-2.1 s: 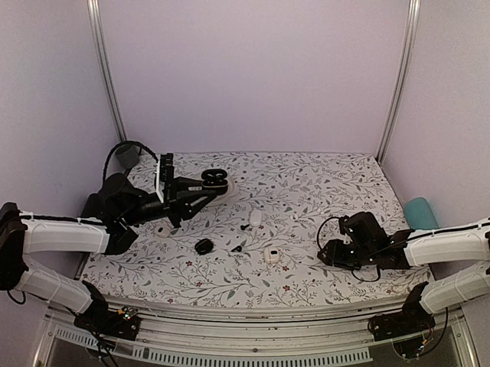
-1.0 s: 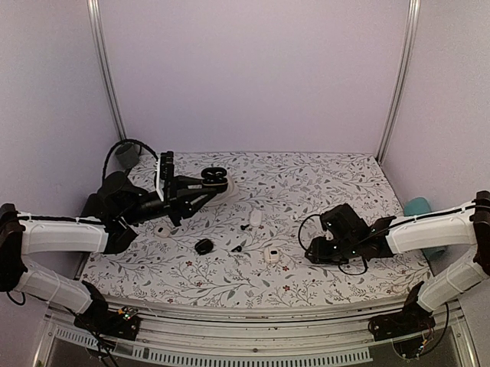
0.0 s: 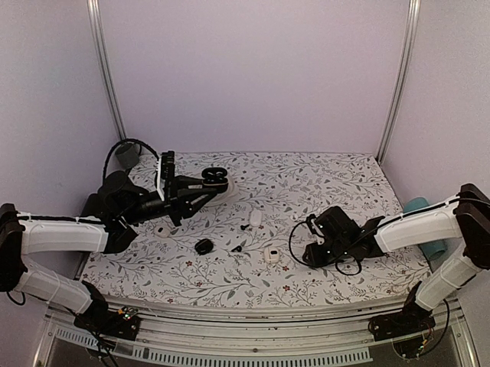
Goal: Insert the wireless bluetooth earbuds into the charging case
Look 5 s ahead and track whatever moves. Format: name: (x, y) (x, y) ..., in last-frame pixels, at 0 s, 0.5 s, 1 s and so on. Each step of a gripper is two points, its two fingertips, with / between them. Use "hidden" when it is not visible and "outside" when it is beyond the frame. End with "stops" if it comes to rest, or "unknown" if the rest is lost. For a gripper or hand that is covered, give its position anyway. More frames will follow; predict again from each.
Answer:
robot's right gripper: (303, 258)/(313, 256) (299, 257)/(309, 255) (302, 255)/(310, 254) (302, 260)/(309, 259) (300, 258)/(308, 257) (301, 260)/(310, 259) (300, 267)/(311, 266) (301, 259)/(312, 260) (300, 258)/(312, 257) (300, 263)/(311, 263) (305, 261)/(315, 262)

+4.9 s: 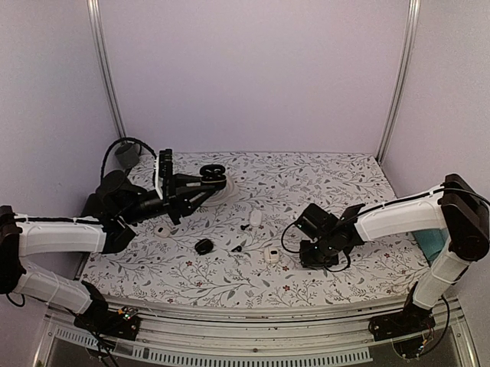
black earbud charging case: (213, 176) (212, 175) (212, 175) (212, 175) (212, 175) (211, 174) (211, 174) (211, 174) (211, 174) (222, 184) (235, 200)
robot's left gripper: (212, 182)/(214, 188) (211, 181)/(213, 187) (211, 181)/(213, 187) (211, 181)/(212, 187) (211, 181)/(213, 187) (211, 179)/(212, 186) (211, 179)/(212, 186) (211, 179)/(212, 186) (211, 179)/(212, 186) (220, 190)/(223, 196) (234, 207)/(237, 212)
robot's right gripper: (303, 262)/(313, 262) (312, 261)/(321, 261) (311, 260)/(319, 261) (308, 260)/(316, 261) (312, 258)/(318, 260) (310, 257)/(317, 259) (312, 256)/(318, 259) (311, 255)/(317, 257) (312, 256)/(318, 257) (308, 246)/(312, 246) (290, 235)/(294, 235)

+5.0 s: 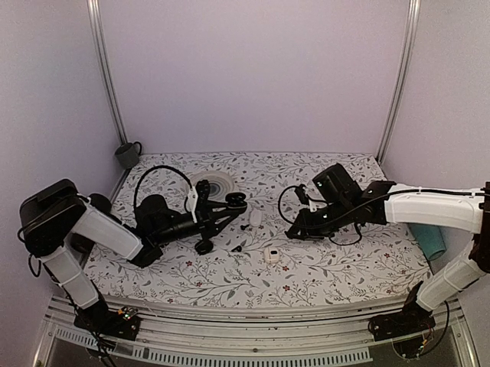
black earbud charging case: (237, 202) (246, 209) (252, 215) (255, 220) (257, 227) (257, 231) (259, 237) (261, 240) (262, 241) (263, 242) (265, 244)
black wireless earbud: (286, 233) (266, 228) (260, 226) (259, 227) hidden hidden hidden hidden hidden hidden hidden
robot's left gripper: (235, 207)/(237, 213) (244, 213)/(248, 220) (250, 220)/(253, 227) (253, 223)/(256, 231) (253, 230)/(256, 238) (255, 237)/(258, 244) (256, 240)/(258, 248) (259, 243)/(262, 250) (260, 243)/(262, 251) (261, 244)/(264, 251) (263, 246)/(265, 254)
robot's right gripper: (289, 235)/(292, 235) (267, 230)/(270, 231) (264, 225)/(266, 227) (262, 229)/(264, 231) (263, 232)/(265, 235) (262, 236)/(265, 238) (263, 239)/(266, 241) (266, 243)/(269, 245) (267, 245)/(270, 247) (268, 246)/(271, 248) (269, 249)/(272, 251)

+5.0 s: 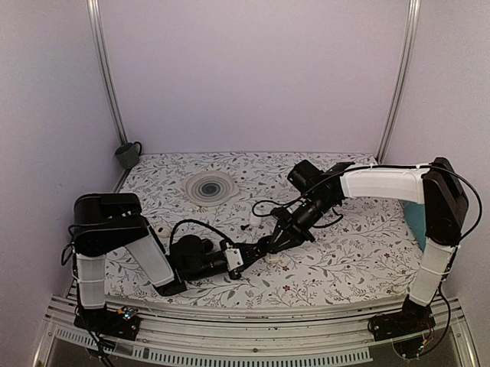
black earbud charging case: (266, 244) (267, 245) (268, 245) (268, 246) (268, 246) (267, 244) (266, 242) (261, 231) (252, 211) (251, 196) (251, 185)
robot's left gripper: (263, 246)/(265, 254) (264, 249)/(267, 256) (266, 249)/(268, 257) (266, 250)/(269, 258) (266, 250)/(269, 257) (265, 248)/(269, 255) (263, 245)/(267, 251) (259, 237)/(262, 244) (250, 215)/(253, 222) (250, 201)/(253, 208) (250, 192)/(253, 199)
robot's right gripper: (269, 249)/(272, 251) (269, 250)/(272, 252) (269, 250)/(272, 252) (268, 247)/(272, 251) (265, 246)/(272, 251) (264, 242)/(271, 247) (265, 240)/(273, 245) (269, 223)/(277, 229) (272, 208)/(279, 213) (266, 195)/(271, 198) (252, 192)/(254, 192)

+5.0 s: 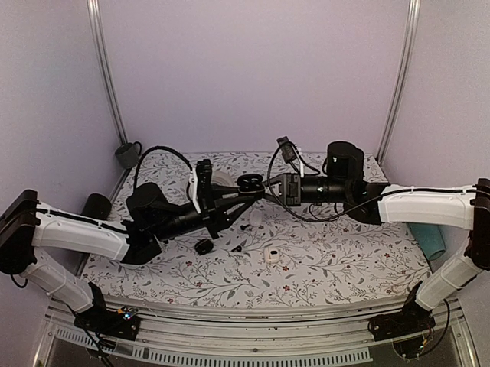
black earbud charging case: (251, 185) (248, 184) (247, 183) (249, 188) (252, 198) (251, 192) (252, 187) (252, 187) (254, 189) (269, 181) (290, 177)
robot's left gripper: (249, 191)/(252, 198) (247, 190)/(250, 196) (246, 190)/(249, 196) (250, 198)/(251, 205) (251, 201)/(252, 207) (251, 194)/(251, 199) (251, 191)/(251, 194) (252, 190)/(251, 194) (248, 186)/(248, 195) (235, 184)/(242, 197) (214, 174)/(225, 186)
robot's right gripper: (252, 192)/(254, 191) (251, 192)/(254, 192) (253, 191)/(255, 190) (253, 186)/(256, 185) (256, 181)/(258, 178) (263, 190)/(264, 184) (257, 193)/(257, 190) (257, 188)/(257, 186) (257, 187)/(257, 186) (276, 176)/(277, 177) (293, 174)/(295, 177)

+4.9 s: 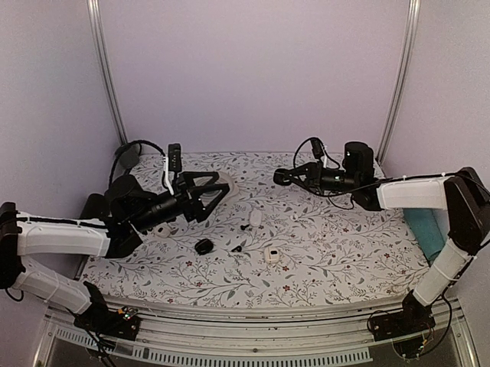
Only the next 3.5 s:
black earbud charging case: (283, 177) (313, 177) (323, 175) stops
robot's left gripper: (218, 175)/(228, 187) (206, 174)/(219, 185) (205, 176)/(218, 187) (205, 173)/(219, 184) (209, 177)/(222, 188) (204, 177)/(219, 185) (190, 182)/(211, 187) (161, 185)/(186, 188)
robot's right gripper: (287, 174)/(289, 177) (316, 174)/(318, 178) (325, 171)/(327, 175) (325, 169)/(331, 178) (329, 162)/(344, 176) (326, 162)/(346, 172) (336, 171)/(359, 175) (343, 174)/(368, 177)

